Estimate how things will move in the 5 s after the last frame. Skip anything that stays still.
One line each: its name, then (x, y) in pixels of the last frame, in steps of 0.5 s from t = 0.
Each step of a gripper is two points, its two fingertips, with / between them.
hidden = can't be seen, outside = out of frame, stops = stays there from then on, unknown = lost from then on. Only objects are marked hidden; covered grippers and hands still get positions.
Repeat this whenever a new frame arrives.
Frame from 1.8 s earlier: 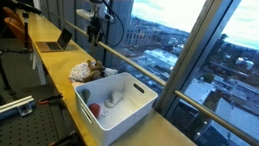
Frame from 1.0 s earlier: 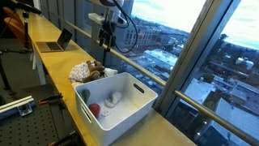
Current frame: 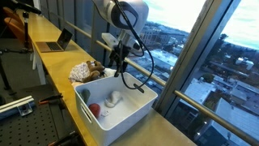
red plush radish with green leaves: (91, 105) (91, 105) (91, 105) (91, 105) (90, 105) (90, 105) (96, 100) (106, 68) (96, 47) (86, 53) (91, 59)
gripper: (116, 76)/(110, 68) (114, 90)/(109, 80) (106, 107)/(103, 95) (101, 116)/(98, 103) (94, 119)/(92, 106) (89, 115)/(88, 109) (101, 101)/(101, 99) (115, 65)/(114, 64) (102, 45)/(101, 45) (90, 50)/(89, 50) (98, 50)/(93, 48)

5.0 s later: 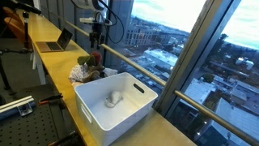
red plush radish with green leaves: (91, 59) (80, 64) (78, 64) stops
gripper: (98, 50)/(93, 48) (108, 49)/(101, 46) (122, 54)/(115, 50) (126, 58)/(117, 51) (125, 58)/(116, 51) (133, 76)/(124, 67) (132, 95)/(123, 86) (127, 101)/(119, 91) (121, 98)/(114, 89) (119, 97)/(112, 89) (117, 97)/(114, 93)

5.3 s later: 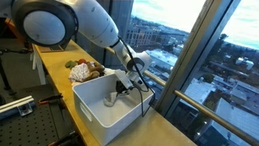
light grey sock: (111, 99) (112, 88) (107, 77) (99, 64) (94, 61) (93, 63) (93, 63) (93, 63) (93, 63) stops
gripper: (116, 97)/(115, 96) (115, 89)/(114, 89) (115, 65)/(114, 64) (101, 55)/(101, 55) (91, 63)/(90, 62) (92, 65)/(87, 63) (96, 61)/(88, 59) (100, 57)/(92, 56) (105, 58)/(97, 57) (104, 70)/(97, 67) (99, 74)/(92, 71)

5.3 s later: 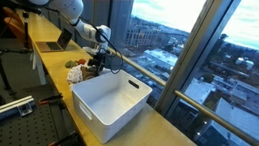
light grey sock: (93, 66) hidden hidden hidden hidden (126, 97) (126, 99) stops
brown plush bear: (90, 73) (93, 66) (95, 59) (102, 49) (118, 54) (118, 95) (116, 111) stops
gripper: (97, 75)/(91, 73) (94, 75)/(92, 74) (99, 64)/(98, 63) (112, 44)/(111, 44) (132, 46)/(130, 45) (137, 71)/(133, 69) (132, 67)/(124, 61) (108, 59)/(101, 55) (93, 63)/(85, 59) (90, 70)/(82, 68) (92, 78)/(82, 75)

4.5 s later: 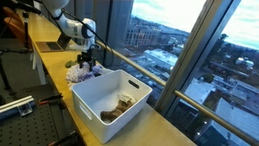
purple and white patterned cloth: (83, 73) (83, 74) (83, 74) (84, 74) (84, 73) (88, 66) (99, 52) (120, 36) (135, 47) (148, 65) (139, 67)
gripper: (91, 71)/(82, 68) (92, 78)/(82, 76) (92, 81)/(84, 79) (91, 81)/(88, 80) (89, 77)/(89, 77) (93, 63)/(93, 63) (105, 41)/(105, 41) (125, 17)/(125, 17) (157, 12)/(157, 12) (159, 40)/(159, 40) (138, 44)/(138, 44)

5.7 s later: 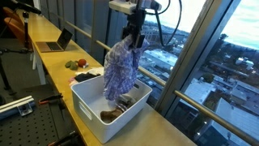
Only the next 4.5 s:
purple and white patterned cloth: (122, 68) (120, 82) (117, 93) (116, 95) stops
white cloth: (97, 73) (97, 73) (97, 73) (97, 73) (97, 73) (97, 73) (94, 74) (90, 74) (88, 73) (88, 73)
black cloth: (85, 77) (85, 77) (85, 77) (85, 77) (85, 77) (85, 77) (83, 78) (80, 78) (77, 78) (77, 77)
pale pink cloth: (74, 82) (74, 82) (74, 82) (74, 82) (74, 82) (74, 82) (72, 83) (70, 84) (68, 83) (67, 83)
gripper: (130, 51)/(130, 51) (130, 57)/(125, 54) (131, 56)/(121, 50) (118, 60)/(109, 54) (105, 64)/(97, 59) (104, 71)/(95, 67) (100, 80)/(91, 76) (94, 80)/(85, 76) (90, 81)/(86, 78) (90, 78)/(89, 78)

